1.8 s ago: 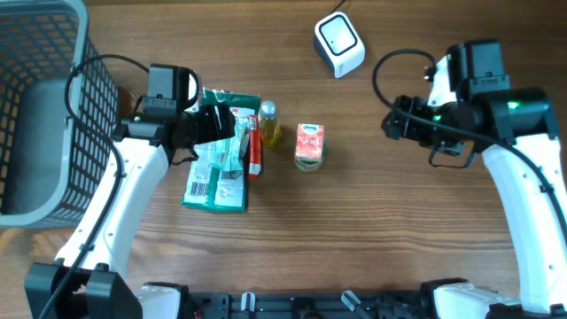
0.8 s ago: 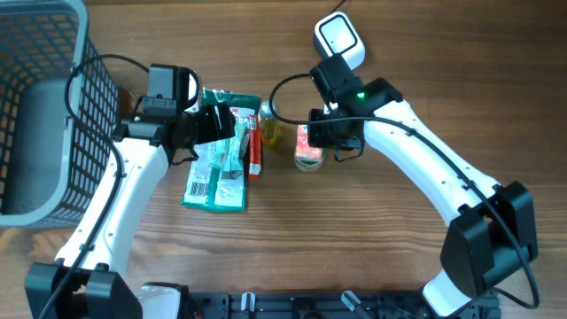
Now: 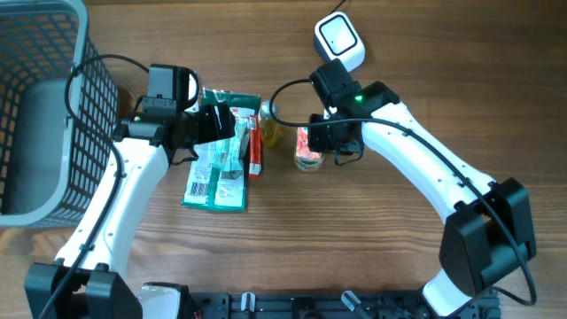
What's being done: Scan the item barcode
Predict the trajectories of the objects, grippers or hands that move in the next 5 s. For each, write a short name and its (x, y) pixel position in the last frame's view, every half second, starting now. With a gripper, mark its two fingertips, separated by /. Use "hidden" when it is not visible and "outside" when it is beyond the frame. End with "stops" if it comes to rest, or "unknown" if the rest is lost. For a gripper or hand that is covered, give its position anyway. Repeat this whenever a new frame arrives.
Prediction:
small red and white packet: (310, 144) (311, 144) (311, 143) (305, 152) (298, 167) (307, 170) (328, 169) (352, 167) (377, 165) stops
robot's right gripper: (313, 144)/(329, 146) (318, 146)/(324, 146) (319, 147)/(319, 147) (318, 158)/(318, 158) (309, 167)/(309, 167) (324, 169)/(324, 168) (325, 167)/(325, 167) (373, 141)/(374, 141) (373, 162)/(377, 163) (381, 161)/(399, 165) (382, 162)/(397, 165)

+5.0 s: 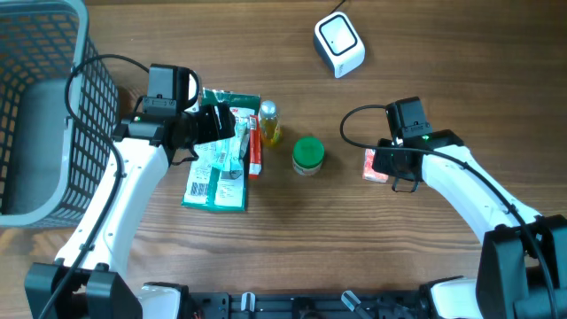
small red and white packet: (377, 166) (376, 161) (370, 163) (330, 190) (315, 201) (308, 183) (319, 168) (336, 162) (370, 58) (356, 34) (342, 9)
robot's right gripper: (382, 162)/(397, 165) (382, 164)/(383, 164) (389, 147)/(390, 147) (337, 185)/(337, 185) (323, 195)/(323, 195) (320, 177)/(320, 177) (330, 167)/(331, 167) (348, 158)/(348, 158) (385, 54)/(385, 54) (359, 30)/(360, 30) (349, 21)/(349, 20)

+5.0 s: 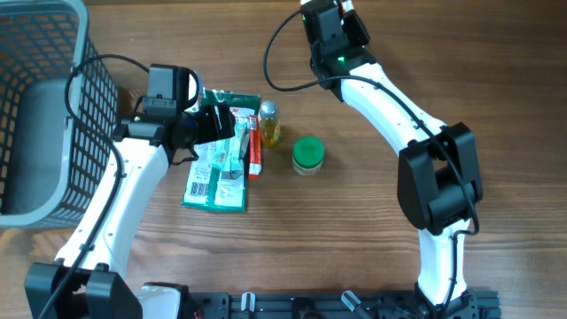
small red and white packet: (342, 9) hidden hidden (401, 166) (399, 177) (407, 181) (414, 185) (419, 187) (420, 186) (420, 186) hidden
robot's right gripper: (349, 21)/(349, 20) (361, 32)/(362, 32) (419, 98)/(419, 98) (403, 163)/(403, 163) (403, 173)/(410, 175) (388, 153)/(403, 157) (378, 167)/(378, 167) (399, 180)/(400, 180) (342, 147)/(375, 157) (323, 148)/(354, 156) (295, 150)/(332, 150)

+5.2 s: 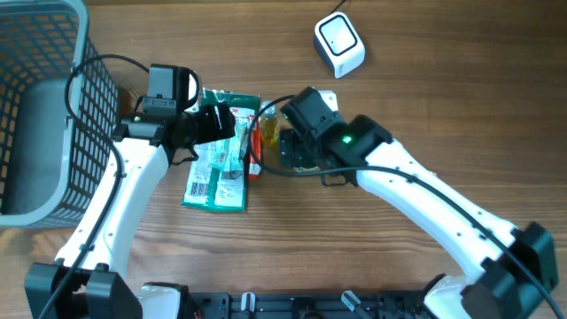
robot's right gripper: (287, 145)/(332, 142) (290, 152)/(325, 149) (288, 150)/(330, 152) (296, 133)/(327, 162) (297, 134)/(318, 166) (302, 142)/(320, 167) (298, 149)/(325, 162) (300, 162)/(337, 143) (297, 154)/(339, 152) (300, 157)/(331, 153) (304, 156)/(334, 153)

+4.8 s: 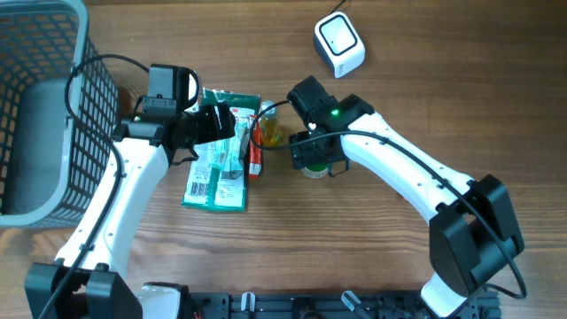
jar with green lid: (316, 159) (317, 159) (317, 159) (318, 159) (319, 159) (321, 160) (327, 160) (333, 160) (335, 160) (333, 170) (333, 144)
robot's right gripper: (300, 157)/(336, 150) (304, 157)/(334, 153) (300, 152)/(342, 149) (297, 153)/(339, 149) (298, 160)/(337, 156) (308, 162)/(336, 159) (318, 160)/(353, 159) (320, 162)/(353, 162) (319, 160)/(351, 160) (323, 152)/(351, 159) (306, 174)/(330, 196)

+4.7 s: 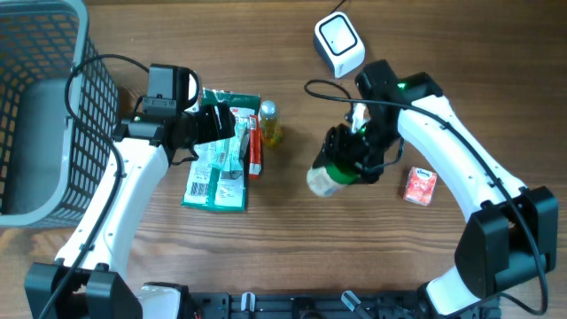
jar with green lid: (331, 177) (335, 122) (338, 66) (341, 19) (339, 12) hidden (446, 117) (439, 129) (436, 137) stops
robot's right gripper: (315, 168)/(341, 183) (304, 170)/(327, 193) (326, 95)/(353, 102) (330, 12)/(358, 18) outside/(353, 6) outside/(368, 2) (443, 81)/(475, 90) (424, 124)/(452, 134) (435, 80)/(474, 94) (295, 80)/(336, 82) (250, 103)/(287, 103)

